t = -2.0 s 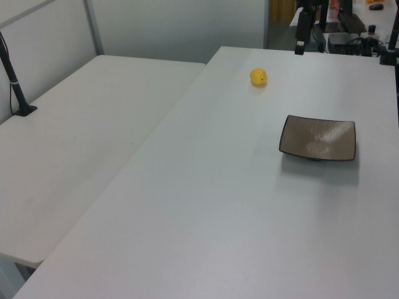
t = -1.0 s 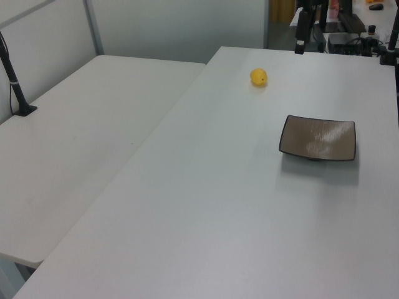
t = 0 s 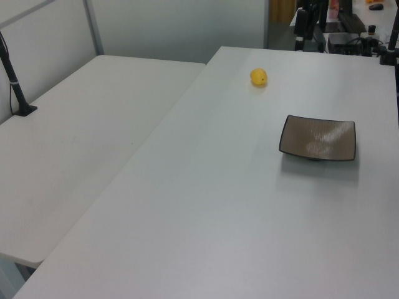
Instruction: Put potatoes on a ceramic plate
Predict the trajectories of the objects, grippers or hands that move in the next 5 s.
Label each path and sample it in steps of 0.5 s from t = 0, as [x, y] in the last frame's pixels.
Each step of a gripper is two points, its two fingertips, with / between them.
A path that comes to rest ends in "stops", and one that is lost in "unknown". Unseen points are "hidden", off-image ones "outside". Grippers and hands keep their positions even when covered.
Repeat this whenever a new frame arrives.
yellow potato: [259, 77] [259, 77] [259, 77] [259, 77] [259, 77] [259, 77] [258, 77] [257, 77] [256, 67] [257, 40] [274, 27]
gripper: [308, 41]/[300, 51] [302, 35]/[286, 43] [283, 34]/[263, 37] [279, 42]/[259, 45] [273, 60]/[255, 63] [270, 67]/[251, 69] [266, 72]/[248, 75] [263, 76]/[250, 79] [261, 67]/[249, 70] [262, 40]/[250, 43] [278, 25]/[267, 28]

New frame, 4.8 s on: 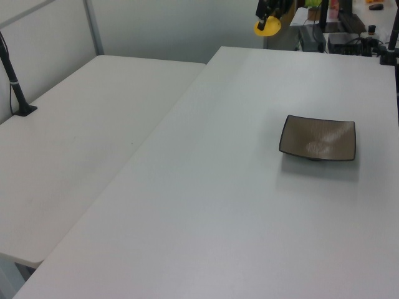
yellow potato: [267, 26] [288, 30] [304, 68] [310, 101] [313, 122] [317, 131] [324, 138] [320, 140] stops
gripper: [273, 28]/[261, 31] [292, 32]/[284, 36] [307, 65]/[303, 70] [312, 103]/[310, 110] [314, 120]/[313, 130] [319, 130]/[318, 140] [321, 129]/[320, 143] [310, 109]/[309, 123] [309, 61]/[305, 73] [316, 31]/[309, 42] [303, 33]/[297, 43]

